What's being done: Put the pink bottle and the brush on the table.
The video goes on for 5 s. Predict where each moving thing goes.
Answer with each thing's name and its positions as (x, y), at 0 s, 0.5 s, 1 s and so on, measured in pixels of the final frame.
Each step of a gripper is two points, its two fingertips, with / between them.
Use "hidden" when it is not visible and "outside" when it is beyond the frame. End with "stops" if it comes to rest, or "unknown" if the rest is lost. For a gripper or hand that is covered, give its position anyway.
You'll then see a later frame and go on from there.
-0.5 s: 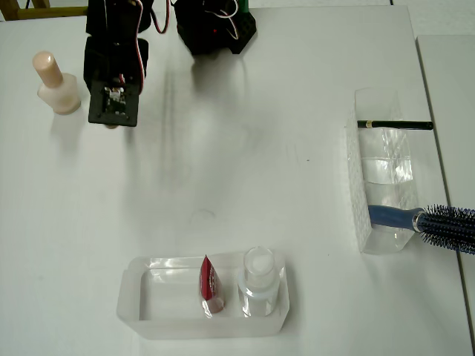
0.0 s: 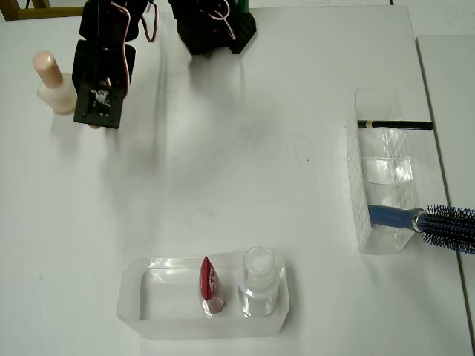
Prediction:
makeup brush with black and gold handle: (104, 76) (101, 88) (98, 101) (99, 106) (101, 110) (103, 116) (105, 122) (106, 126) stops
gripper: (88, 121)/(91, 122) (95, 123)/(98, 124) (87, 136)/(90, 137) (87, 139)/(90, 140) (99, 141)/(102, 141) (94, 143)/(106, 146) (90, 143)/(121, 151) (82, 138)/(129, 151) (80, 133)/(129, 154) (115, 165)/(143, 188) (176, 166)/(182, 164)

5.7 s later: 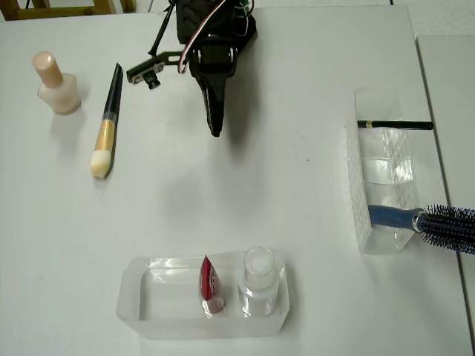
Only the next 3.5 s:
gripper: (216, 136)/(216, 136) (209, 132)/(209, 132) (208, 128)/(208, 128) stops

